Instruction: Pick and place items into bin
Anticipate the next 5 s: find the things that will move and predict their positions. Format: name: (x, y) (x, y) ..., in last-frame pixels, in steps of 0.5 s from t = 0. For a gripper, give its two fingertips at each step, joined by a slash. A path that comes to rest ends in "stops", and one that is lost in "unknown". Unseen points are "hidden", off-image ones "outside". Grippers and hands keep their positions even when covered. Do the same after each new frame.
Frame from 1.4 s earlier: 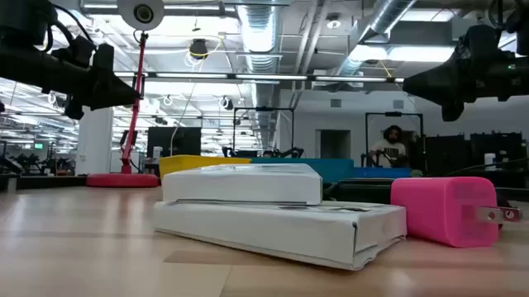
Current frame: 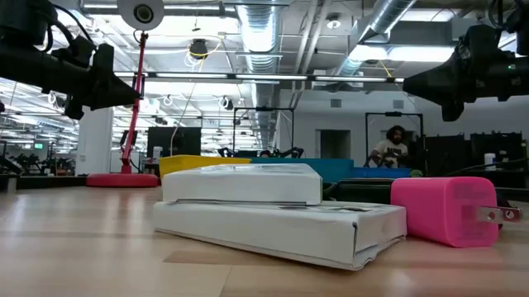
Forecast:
robot's right gripper: (403, 85)/(402, 89) (403, 85)/(402, 89) (403, 85)/(402, 89) (403, 85)/(402, 89) (403, 85)/(402, 89) (403, 85)/(402, 89) (403, 85)/(402, 89) (403, 85)/(402, 89) (403, 83)/(402, 87) (406, 57)/(404, 62) (406, 71)/(403, 76)

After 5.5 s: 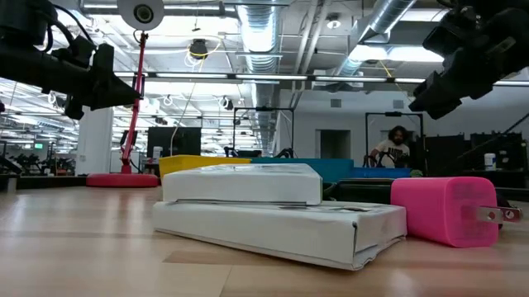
robot's right gripper: (417, 106)/(412, 110) (464, 146)/(454, 149) (475, 136)/(461, 143) (475, 133)/(461, 141) (463, 162)/(452, 165) (515, 157)/(492, 163) (493, 150)/(467, 156) (509, 212)/(480, 213) (515, 215)/(483, 216) (511, 213)/(482, 214) (493, 213)/(492, 213)

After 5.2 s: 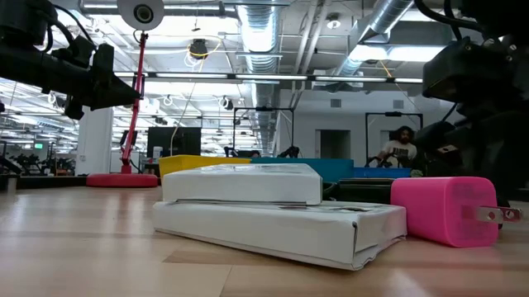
robot's right gripper: (476, 210)/(475, 210) (433, 206)/(433, 206) (416, 173)/(416, 173) (402, 115)/(402, 115) (395, 71)/(395, 71) (396, 81)/(394, 81) (394, 127)/(383, 129) (391, 157)/(380, 160) (392, 167)/(381, 171) (392, 213)/(383, 210) (382, 202)/(379, 201)

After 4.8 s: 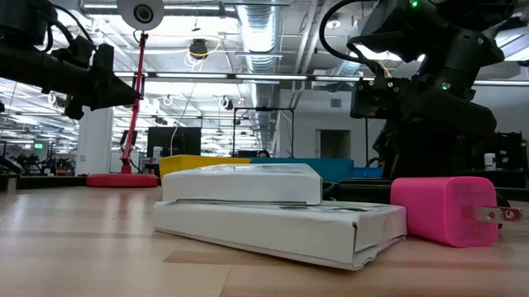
green coiled cable: hidden hidden hidden hidden (326, 98) (318, 110) (311, 122) hidden hidden hidden hidden
robot's right gripper: (387, 212)/(380, 210) (371, 196)/(371, 196) (356, 145)/(356, 145) (348, 89)/(348, 89) (337, 103)/(338, 103) (315, 115)/(315, 115) (319, 130)/(319, 129) (316, 127)/(318, 126) (315, 130)/(317, 130) (324, 146)/(325, 146) (317, 138)/(317, 137)

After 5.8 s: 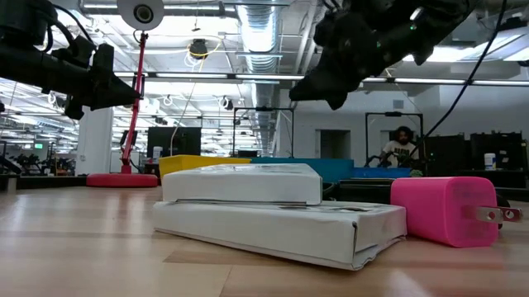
robot's right gripper: (291, 95)/(290, 97) (300, 96)/(300, 100) (316, 83)/(315, 90) (297, 115)/(297, 121) (286, 123)/(286, 131) (291, 118)/(288, 137) (287, 120)/(285, 139) (293, 151)/(291, 168) (292, 147)/(290, 166) (299, 164)/(296, 183) (295, 171)/(293, 188)

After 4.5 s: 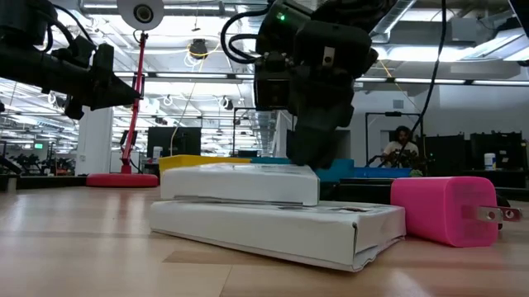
small white box: (240, 184) (237, 180) (234, 177) (228, 177) (236, 179) (241, 181) (247, 184) (250, 185) (250, 185) (253, 184) (256, 183)
robot's right gripper: (299, 164)/(296, 183) (295, 171)/(293, 188) (296, 177)/(295, 187) (297, 180)/(297, 181) (301, 169)/(301, 169) (300, 144)/(300, 144) (299, 121)/(299, 121) (302, 123)/(299, 134) (291, 133)/(288, 149) (295, 161)/(294, 172) (298, 167)/(297, 176)

